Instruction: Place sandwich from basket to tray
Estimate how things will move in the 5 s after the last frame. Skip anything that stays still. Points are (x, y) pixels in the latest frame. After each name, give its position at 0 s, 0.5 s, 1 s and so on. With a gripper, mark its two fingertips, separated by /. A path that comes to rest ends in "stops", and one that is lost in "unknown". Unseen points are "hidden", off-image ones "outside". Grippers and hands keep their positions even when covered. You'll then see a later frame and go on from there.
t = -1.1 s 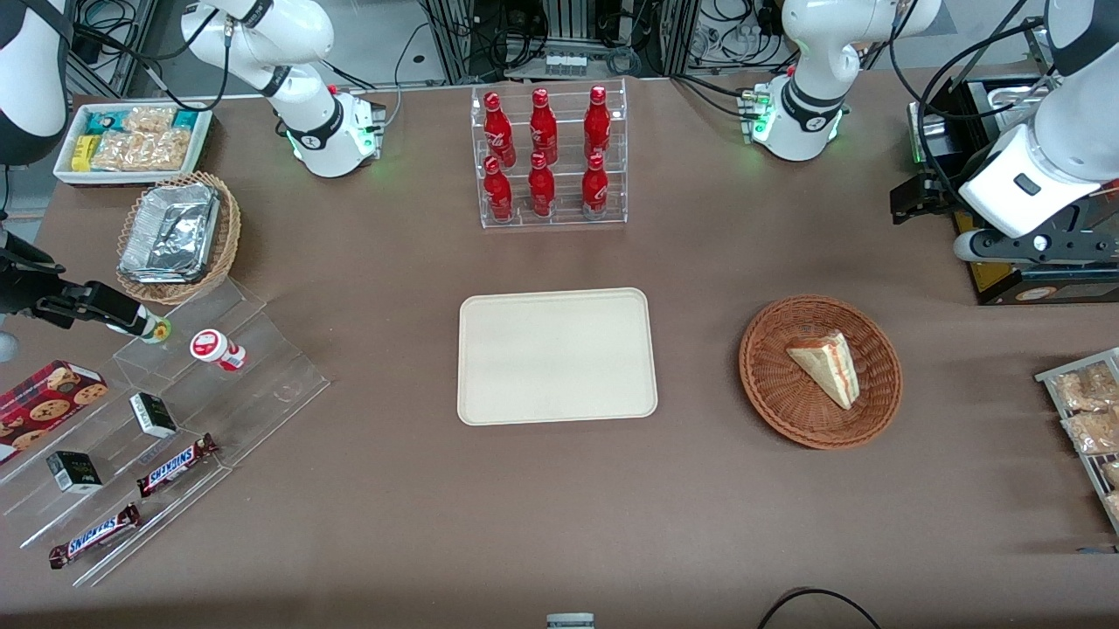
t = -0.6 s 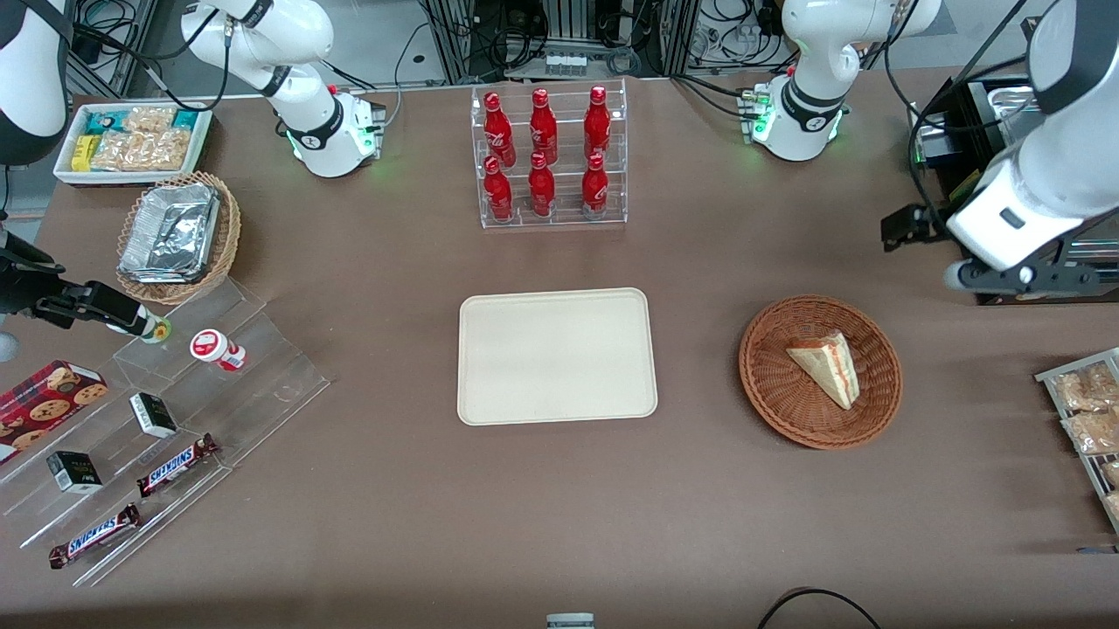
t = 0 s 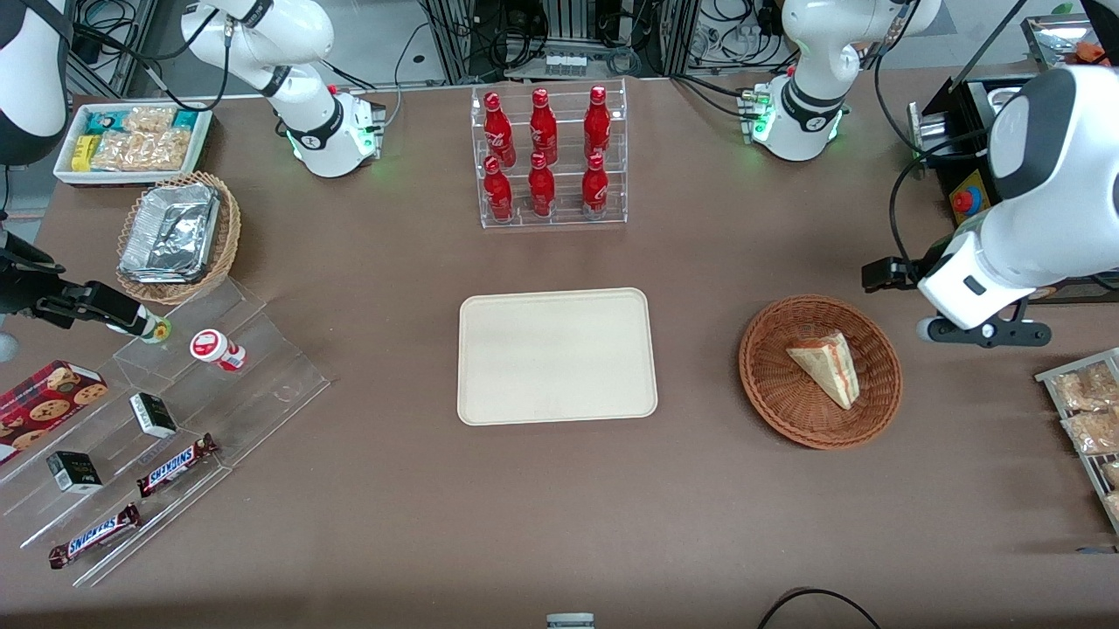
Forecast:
wedge sandwich: (829, 367) (829, 367) (829, 367) (829, 367) (829, 367) (829, 367) (829, 367) (829, 366) (809, 360) (761, 350) (693, 352)
gripper: (870, 286)/(935, 289) (853, 315)/(912, 316) (835, 330)/(889, 327) (829, 347)/(874, 327) (829, 356)/(866, 328) (820, 363)/(855, 335) (813, 365)/(847, 338) (819, 358)/(832, 347) (822, 347)/(828, 342) (754, 329)/(762, 326) (673, 323)/(681, 322)

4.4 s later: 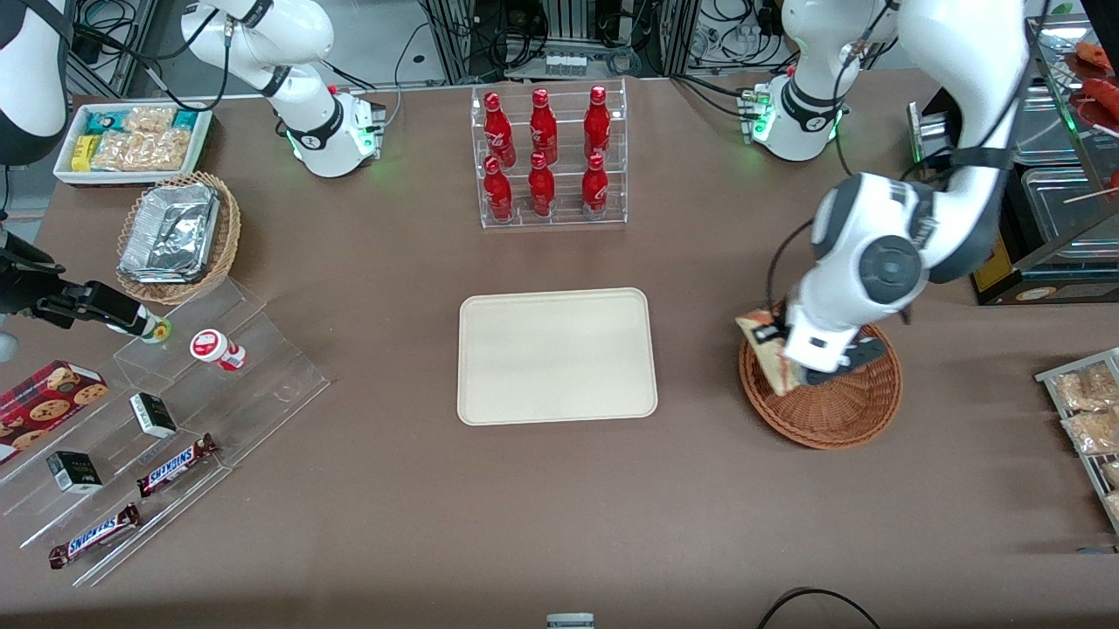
wedge sandwich: (773, 349) (706, 351) (638, 353) (572, 355) (562, 353) stops
gripper: (769, 333)/(777, 329) (686, 322)/(694, 321) (610, 328)/(618, 327) (566, 332)/(573, 331) (550, 331)/(557, 330) (549, 334)/(562, 331) (531, 337)/(574, 327) (536, 327)/(587, 318) (598, 331)/(654, 324) (687, 328)/(746, 326) (777, 303)/(840, 305)

